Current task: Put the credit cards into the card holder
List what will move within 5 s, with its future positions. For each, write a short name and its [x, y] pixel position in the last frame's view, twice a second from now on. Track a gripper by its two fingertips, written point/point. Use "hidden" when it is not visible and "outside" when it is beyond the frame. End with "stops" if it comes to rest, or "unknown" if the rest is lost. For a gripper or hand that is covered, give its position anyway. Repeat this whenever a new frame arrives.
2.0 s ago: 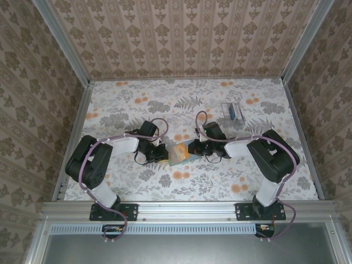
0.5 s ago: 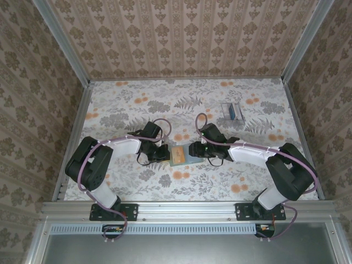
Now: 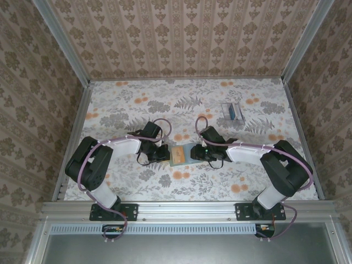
robot's left gripper: [168, 160]/[169, 160] [168, 160]/[169, 160] [168, 160]/[169, 159] [168, 160]/[169, 159] [168, 160]/[169, 159] [166, 159]/[167, 159] [150, 150]/[155, 149] [142, 148]/[150, 144] [137, 150]/[148, 147] stops
robot's right gripper: [192, 155]/[198, 156] [188, 155]/[193, 155] [186, 148]/[190, 149] [194, 150]/[200, 151] [193, 154]/[198, 154] [187, 153]/[191, 153] [170, 148]/[176, 147] [219, 94]/[233, 94] [229, 112]/[242, 110] [238, 110]/[249, 108] [244, 106]/[245, 106]

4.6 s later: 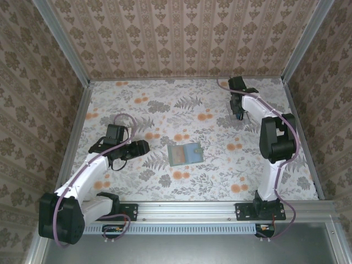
blue credit card: [238, 112] [237, 112] [237, 112] [237, 112] hidden [199, 136] [190, 155] stops
robot's left gripper: [136, 152]/[147, 148] [137, 152]/[148, 148] [136, 152]/[147, 149] [136, 152]/[147, 149] [139, 153]/[149, 150] [152, 152]/[160, 151] [165, 156]/[171, 156] [166, 157]/[172, 157] stops
robot's right gripper: [240, 109]/[250, 107] [243, 107]/[244, 106] [236, 110]/[243, 108] [235, 113]/[238, 112] [237, 108]/[237, 108] [200, 143]/[200, 143] [195, 154]/[195, 154] [194, 152]/[195, 153] [196, 156]/[196, 156] [196, 155]/[196, 155] [193, 155]/[194, 155]

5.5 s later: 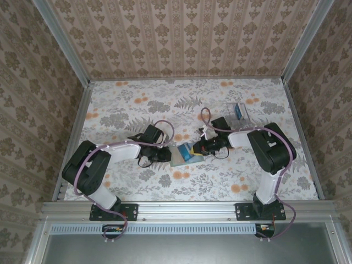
blue credit card: [186, 152] [183, 152] [184, 153] [179, 155] stops
robot's right gripper: [191, 153]/[191, 153] [188, 153]/[188, 154] [189, 154]/[192, 154] [184, 158]/[184, 158] [183, 158]/[185, 158] [181, 150]/[187, 150] [179, 151]/[184, 151] [182, 148]/[188, 147] [195, 158]/[203, 158] [192, 158]/[199, 158] [192, 157]/[195, 156]

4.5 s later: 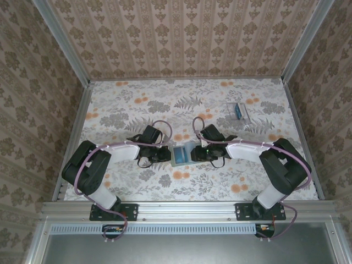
robot's left gripper: [168, 158]/[170, 158] [168, 158]/[170, 158] [168, 158]/[169, 158] [168, 158]/[169, 158] [165, 157]/[167, 156] [163, 155]/[167, 154] [152, 149]/[161, 148] [148, 151]/[157, 151] stops
robot's right gripper: [192, 158]/[199, 158] [192, 157]/[195, 156] [191, 156]/[193, 156] [185, 155]/[189, 154] [176, 156]/[180, 156] [197, 125]/[206, 123] [234, 113]/[247, 113] [239, 111]/[251, 110] [245, 109]/[250, 108] [244, 108]/[245, 108] [243, 107]/[243, 107]

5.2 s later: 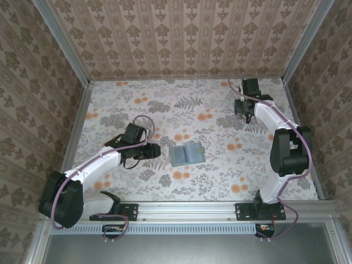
robot's left gripper: [150, 153]/[158, 152] [151, 153]/[159, 151] [151, 153]/[159, 152] [151, 155]/[159, 153] [151, 156]/[159, 154] [151, 157]/[159, 155] [152, 157]/[160, 156] [152, 157]/[160, 156] [152, 158]/[160, 156] [153, 156]/[161, 155] [157, 156]/[165, 156]
robot's right gripper: [242, 108]/[243, 108] [243, 106]/[244, 106] [247, 102]/[247, 102] [245, 106]/[248, 105] [241, 107]/[248, 107] [243, 109]/[250, 109] [247, 108]/[254, 107] [250, 108]/[254, 107] [249, 107]/[249, 107] [258, 104]/[259, 104] [231, 128]/[232, 129]

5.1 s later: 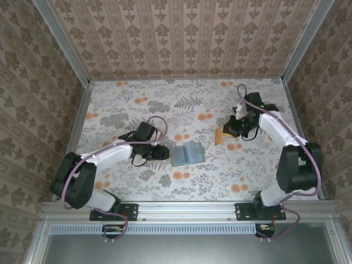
orange credit card: [221, 135] [210, 141] [198, 146] [191, 150] [190, 151] [189, 152] [188, 152] [187, 152] [187, 153] [186, 154] [184, 156]
robot's left gripper: [159, 156]/[167, 156] [167, 158]/[175, 158] [168, 156]/[175, 156] [169, 156]/[174, 156] [169, 158]/[172, 158] stops
robot's right gripper: [223, 133]/[223, 133] [205, 147]/[206, 147] [199, 144]/[200, 144] [195, 148]/[195, 148] [195, 150]/[195, 150] [192, 148]/[193, 148] [192, 150]/[193, 150] [192, 149]/[192, 149] [190, 150]/[190, 150] [191, 152]/[192, 152] [188, 154]/[188, 154]

